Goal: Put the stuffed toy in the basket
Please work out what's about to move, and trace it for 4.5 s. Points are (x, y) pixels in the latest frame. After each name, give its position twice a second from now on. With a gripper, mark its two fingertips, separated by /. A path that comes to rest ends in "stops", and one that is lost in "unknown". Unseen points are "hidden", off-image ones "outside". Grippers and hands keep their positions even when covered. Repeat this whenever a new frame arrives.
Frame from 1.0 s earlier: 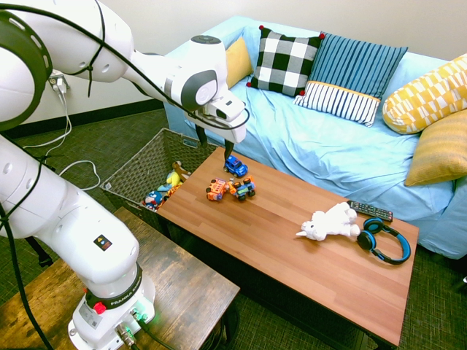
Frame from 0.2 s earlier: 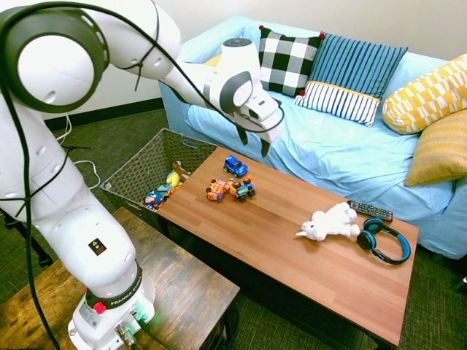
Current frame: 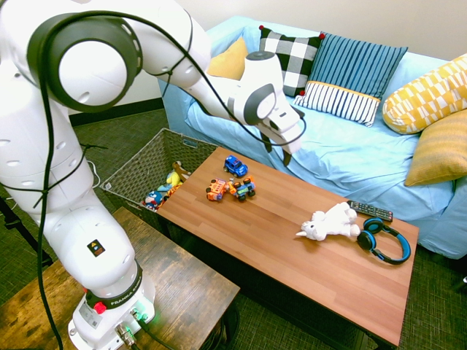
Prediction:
white stuffed unicorn: (331, 223) (331, 223) (331, 223) (331, 223) (330, 223) (329, 221) (320, 197) (299, 144) (246, 108) (194, 125)
gripper: (287, 165)/(271, 152) (325, 196)/(314, 180) (333, 226)/(325, 209) (332, 239)/(325, 222) (330, 238)/(322, 221) (325, 239)/(320, 229) (322, 215)/(320, 212) (305, 153)/(302, 151) (240, 115)/(238, 113) (183, 128)/(181, 127)

